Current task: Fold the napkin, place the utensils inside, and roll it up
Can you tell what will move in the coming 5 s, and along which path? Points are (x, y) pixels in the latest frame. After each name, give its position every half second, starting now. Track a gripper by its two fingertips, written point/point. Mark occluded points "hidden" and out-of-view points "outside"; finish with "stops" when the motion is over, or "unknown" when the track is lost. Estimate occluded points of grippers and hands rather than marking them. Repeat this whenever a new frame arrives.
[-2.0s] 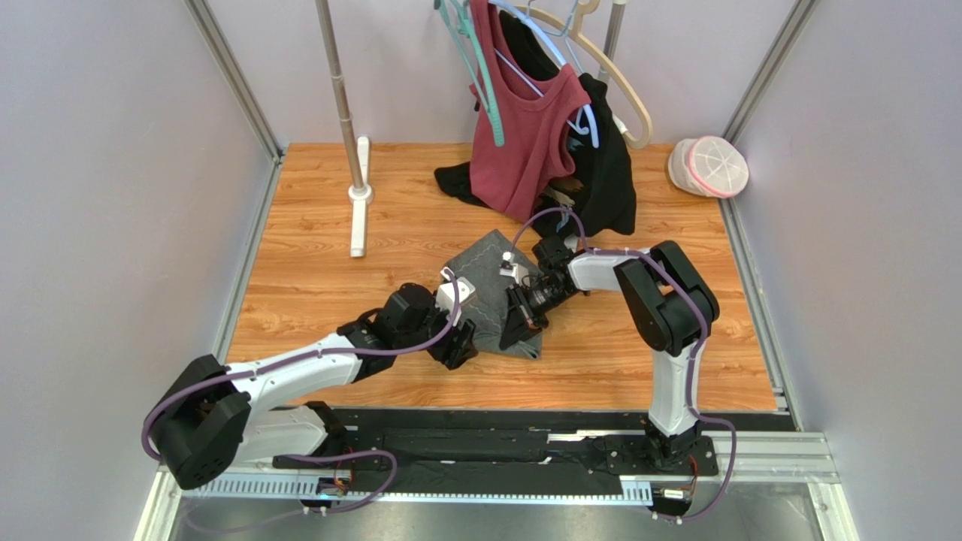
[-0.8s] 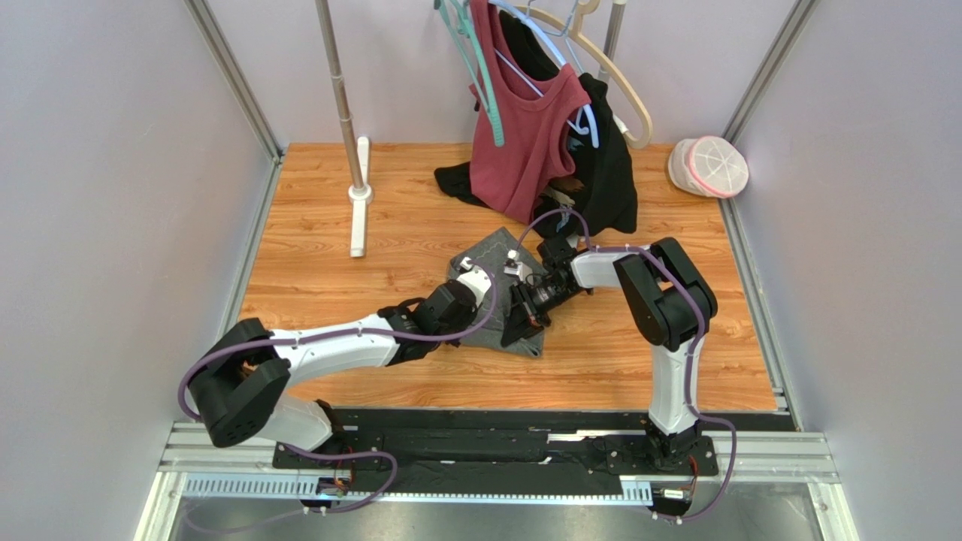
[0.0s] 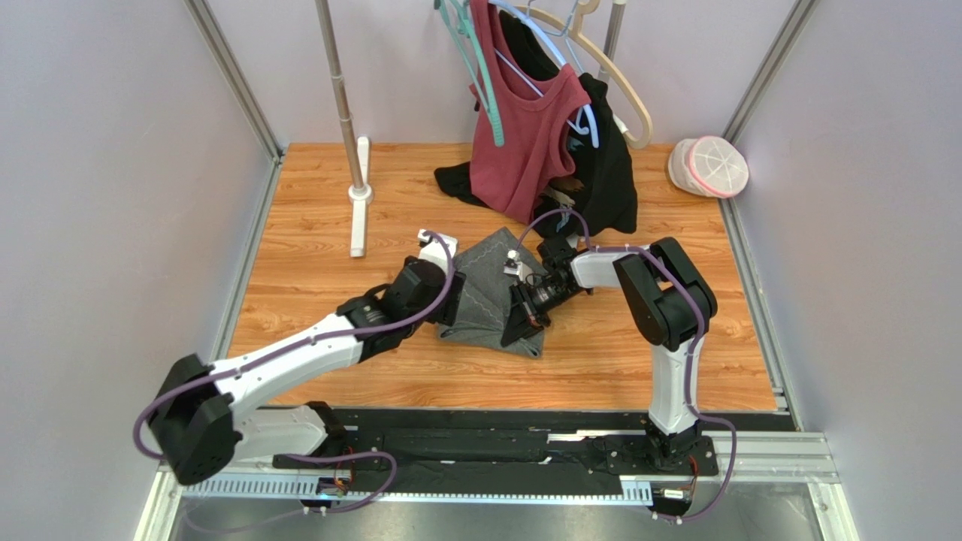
robot's left gripper: (428, 290)/(455, 299) (450, 331)/(468, 336) (457, 349)/(473, 352) (450, 344)/(467, 347) (450, 330)/(466, 332) (452, 330)/(467, 332) (454, 326)/(469, 327) (457, 322)/(472, 323) (457, 322)/(471, 323) (457, 322)/(473, 323) (430, 314)/(457, 318)
robot's right gripper: (503, 343)/(503, 343) (503, 343)/(503, 343) (503, 343)/(504, 343) (504, 343)/(504, 343) (503, 343)/(503, 343) (503, 343)/(503, 343) (502, 337)/(510, 339) (498, 323)/(514, 314) (492, 334)/(507, 317) (497, 327)/(498, 325) (492, 324)/(492, 324)

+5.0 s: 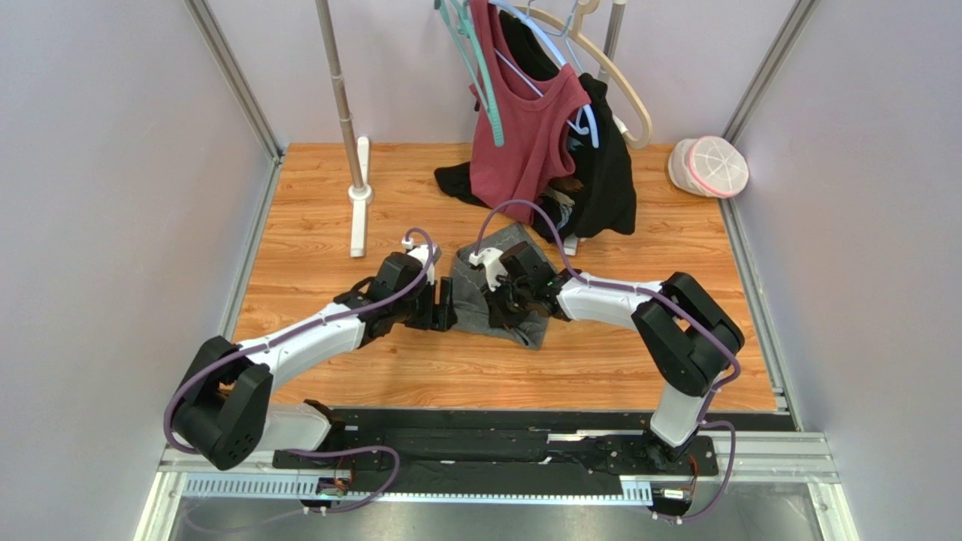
robot's left gripper: (428, 314)/(456, 318) (428, 310)/(453, 312) (439, 314)/(454, 314) (452, 318)/(452, 318) stops
robot's right gripper: (492, 324)/(492, 324) (485, 330)/(485, 330) (482, 335)/(482, 335) (483, 338)/(492, 330) (475, 349)/(486, 331) (496, 359)/(509, 343) (509, 360)/(523, 347) (502, 354)/(516, 338) (481, 355)/(491, 336) (478, 355)/(488, 336) (483, 341)/(484, 339)

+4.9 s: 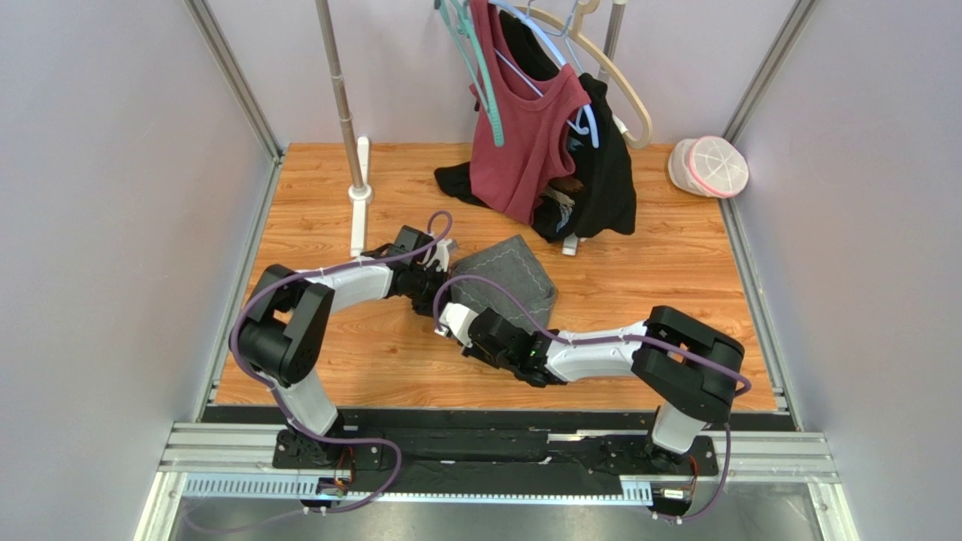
gray cloth napkin: (502, 298) (505, 308) (505, 317) (507, 320) (511, 319) stops
robot's left gripper: (455, 321)/(455, 321) (427, 313)/(449, 315) (415, 306)/(438, 309) (450, 309)/(466, 317) (454, 312)/(469, 320) (449, 314)/(465, 321) (443, 323)/(460, 329) (447, 323)/(461, 327) (459, 322)/(459, 322) stops
robot's right gripper: (483, 341)/(485, 338) (482, 353)/(484, 351) (483, 359)/(484, 357) (483, 358)/(484, 357) (487, 353)/(488, 352) (491, 350)/(491, 350) (491, 349)/(492, 349) (492, 348)/(492, 348) (493, 342)/(500, 341) (489, 334)/(503, 322) (490, 356)/(505, 337)

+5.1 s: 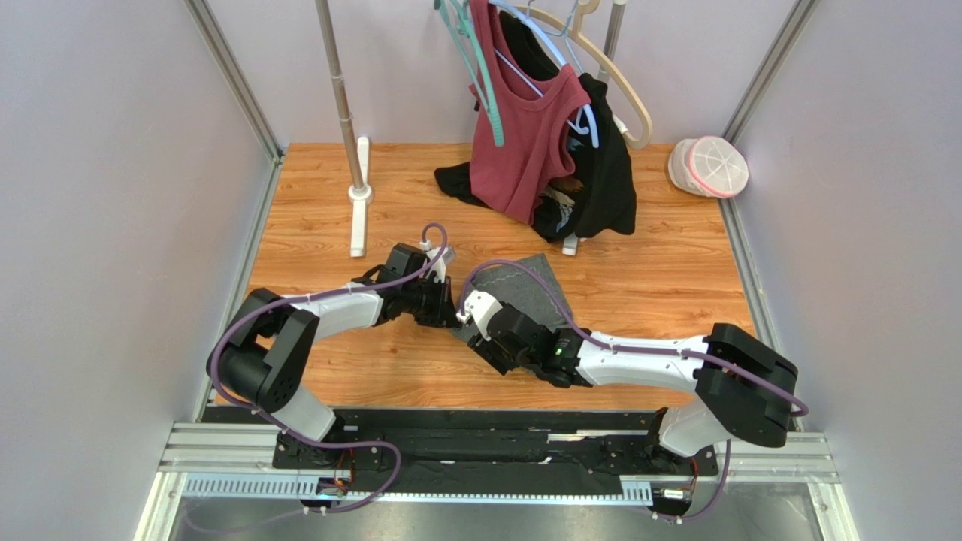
robot's left gripper: (461, 325)/(461, 325) (460, 326)/(460, 326) (460, 326)/(460, 326) (461, 327)/(461, 327) (435, 303)/(456, 308) (435, 316)/(455, 321) (443, 322)/(455, 324) (454, 319)/(454, 319) stops
robot's right gripper: (490, 352)/(504, 333) (486, 356)/(498, 337) (487, 359)/(498, 340) (493, 348)/(499, 338) (490, 344)/(492, 341) (479, 349)/(481, 347) (477, 353)/(478, 352) (479, 349)/(488, 342) (499, 348)/(516, 333) (509, 382)/(528, 367) (510, 384)/(523, 374)

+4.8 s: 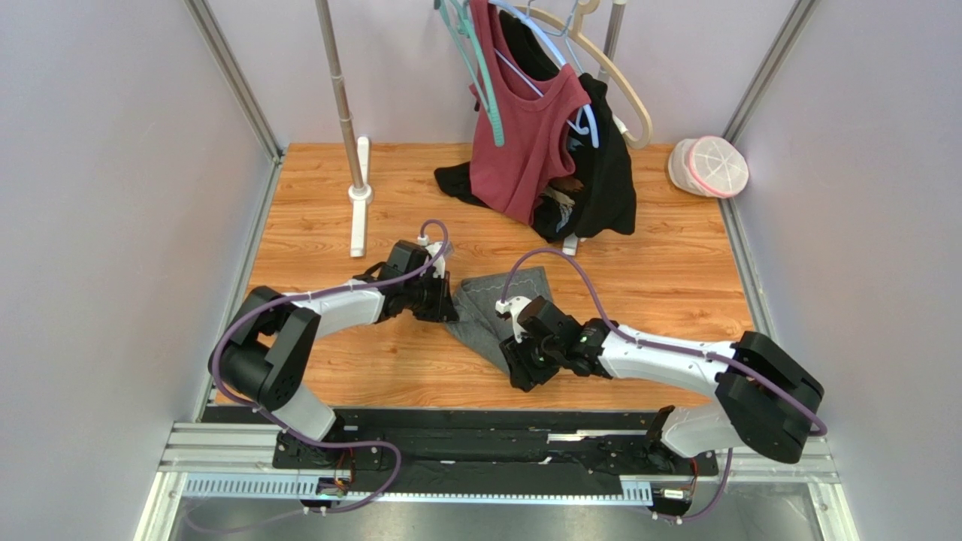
robot's left gripper: (456, 318)/(456, 318) (454, 317)/(454, 317) (439, 311)/(456, 313) (433, 302)/(454, 305) (451, 302)/(463, 304) (460, 301)/(460, 301) (461, 302)/(462, 302) (461, 302)/(461, 302) (460, 302)/(462, 302) (429, 286)/(452, 288) (426, 301)/(447, 305)
robot's right gripper: (512, 384)/(526, 374) (510, 379)/(517, 375) (508, 380)/(513, 377) (508, 378)/(513, 377) (508, 377)/(513, 377) (513, 361)/(531, 359) (490, 336)/(509, 319) (475, 343)/(490, 322) (479, 340)/(490, 326) (481, 337)/(487, 330) (472, 348)/(477, 343)

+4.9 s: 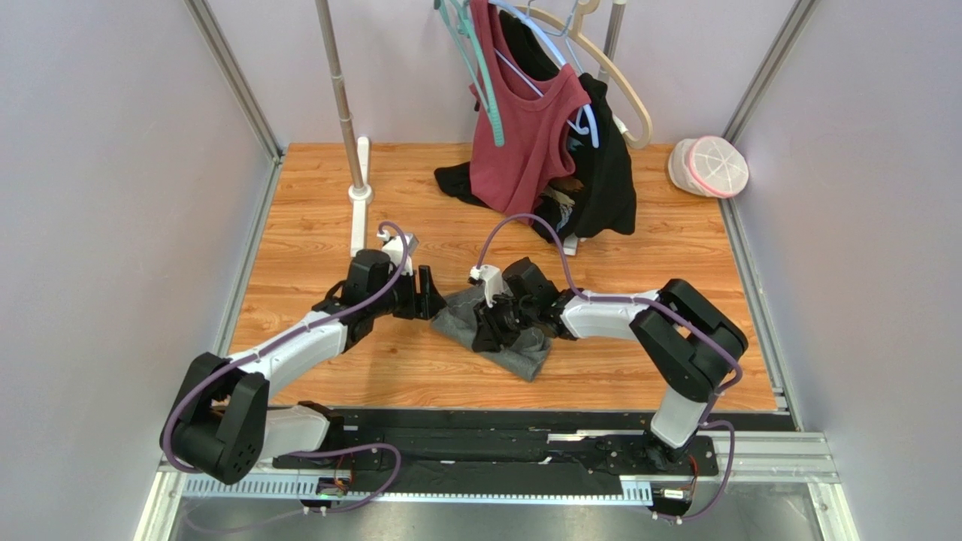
robot's left gripper: (423, 299)/(445, 302) (433, 302)/(451, 306) (444, 314)/(444, 314) (451, 313)/(451, 313) (450, 314)/(450, 314) (451, 314)/(451, 314) (450, 313)/(452, 313) (428, 289)/(449, 290) (418, 307)/(439, 309) (421, 310)/(440, 311) (433, 313)/(433, 313)
robot's right gripper: (473, 349)/(478, 343) (469, 348)/(474, 344) (469, 348)/(474, 343) (469, 349)/(481, 339) (479, 325)/(497, 309) (472, 357)/(487, 335) (475, 357)/(489, 336) (481, 347)/(488, 338) (473, 352)/(478, 346) (471, 352)/(476, 348) (471, 352)/(483, 342)

